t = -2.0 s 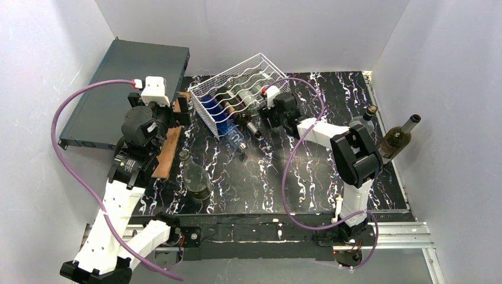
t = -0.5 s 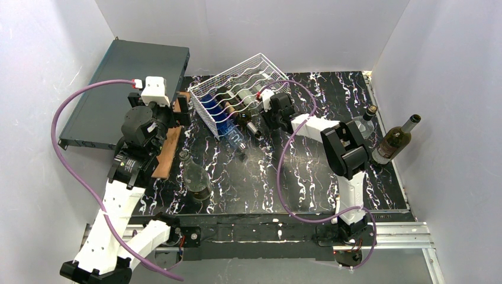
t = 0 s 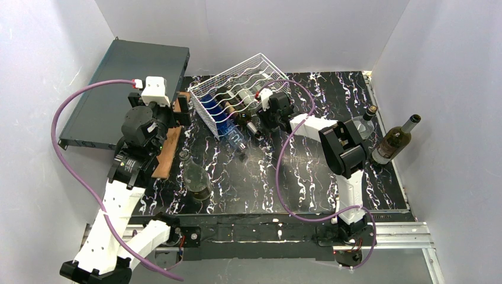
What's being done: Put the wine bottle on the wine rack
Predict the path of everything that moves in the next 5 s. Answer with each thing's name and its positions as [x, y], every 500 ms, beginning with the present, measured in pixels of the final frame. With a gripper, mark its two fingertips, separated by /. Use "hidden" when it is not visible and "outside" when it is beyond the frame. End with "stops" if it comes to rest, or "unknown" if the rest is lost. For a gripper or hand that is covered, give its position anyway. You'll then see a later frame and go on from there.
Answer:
round clear glass bottle: [195, 177] [195, 177] [195, 177] [195, 177] [195, 177] [195, 177] [204, 174] [230, 166] [256, 157] [245, 166] [244, 175]
robot's left gripper: [157, 97]/[186, 101] [157, 97]/[187, 101] [152, 98]/[183, 101] [147, 99]/[179, 102] [144, 99]/[176, 102] [145, 99]/[177, 102] stops
robot's right gripper: [263, 123]/[272, 117] [264, 118]/[279, 109] [246, 132]/[260, 120] [203, 162]/[213, 143] [186, 168]/[196, 149] [179, 169]/[188, 151] [182, 161]/[187, 152] [238, 130]/[247, 126] [270, 124]/[277, 128] [273, 149]/[277, 156] [278, 160]/[280, 168]

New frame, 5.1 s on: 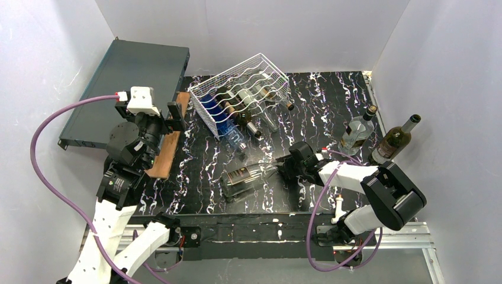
round clear glass bottle: [245, 177] [246, 177] [246, 177] [246, 177] [246, 177] [246, 177] [246, 178] [244, 179] [243, 183] [238, 181] [229, 177]
robot's right gripper: [278, 160]/[280, 168] [275, 151]/[280, 170] [279, 159]/[295, 172] [285, 159]/[303, 145] [279, 172]/[280, 150] [275, 178]/[272, 158] [266, 184]/[266, 165] [263, 187]/[263, 171] [263, 198]/[267, 182] [256, 199]/[266, 188] [250, 196]/[260, 187]

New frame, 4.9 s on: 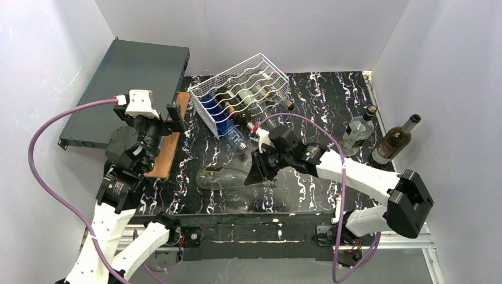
round clear glass bottle: [227, 179] [234, 169] [229, 164] [228, 153] [227, 163] [224, 164] [221, 161] [217, 160] [218, 158] [224, 160] [229, 159]
robot's right gripper: [247, 181]/[251, 179] [247, 174]/[254, 172] [242, 167]/[249, 170] [242, 155]/[248, 159] [243, 179]/[249, 174] [242, 182]/[248, 174] [242, 186]/[252, 173] [236, 181]/[247, 168] [239, 181]/[248, 171] [235, 183]/[244, 179] [236, 177]/[245, 176]

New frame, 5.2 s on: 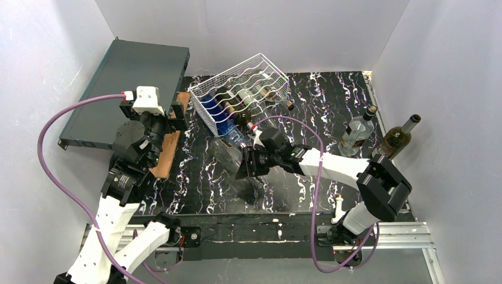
round clear glass bottle: [231, 158] [231, 162] [225, 151] [223, 124] [221, 111] [219, 104] [216, 100] [214, 99] stops
robot's right gripper: [236, 176]/[245, 175] [239, 180]/[247, 178] [233, 168]/[241, 167] [231, 142]/[238, 142] [228, 123]/[235, 124] [223, 118]/[230, 120] [221, 116]/[228, 117] [219, 116]/[227, 117] [218, 117]/[225, 117] [218, 120]/[225, 119] [216, 122]/[226, 120]

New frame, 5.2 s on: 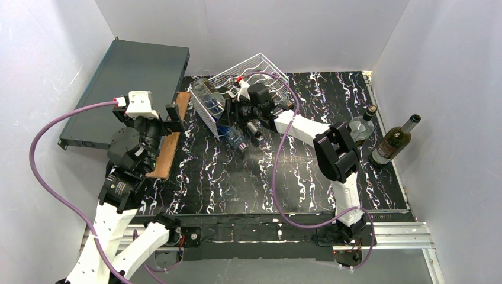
square clear bottle with black cap: [356, 134] [356, 134] [356, 134] [356, 134] [356, 134] [356, 134] [356, 134] [356, 134] [352, 133] [326, 144] [301, 155]
robot's left gripper: [145, 101]/[177, 103] [144, 102]/[176, 103] [144, 101]/[176, 103] [145, 101]/[177, 103] [149, 101]/[180, 103] [151, 100]/[182, 103] stops
robot's right gripper: [216, 122]/[227, 120] [215, 121]/[230, 117] [221, 119]/[235, 114] [250, 116]/[268, 106] [322, 88]/[352, 84] [362, 100]/[390, 107] [357, 111]/[380, 117] [360, 111]/[375, 115] [350, 107]/[360, 108] [291, 133]/[296, 126] [271, 177]/[268, 170]

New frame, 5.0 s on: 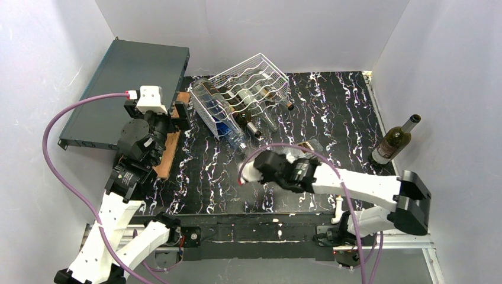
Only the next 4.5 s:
square clear bottle with black cap: [300, 155] [295, 164] [296, 168] [295, 168] [294, 170] [293, 170] [293, 170] [294, 167] [297, 166] [300, 166]
robot's right gripper: [275, 165]/[275, 157] [271, 189]/[267, 183] [273, 195]/[266, 181] [256, 190]/[257, 166] [267, 158]/[289, 164] [292, 163]/[307, 180] [288, 160]/[304, 174] [287, 158]/[304, 159] [287, 161]/[308, 155] [288, 166]/[310, 163]

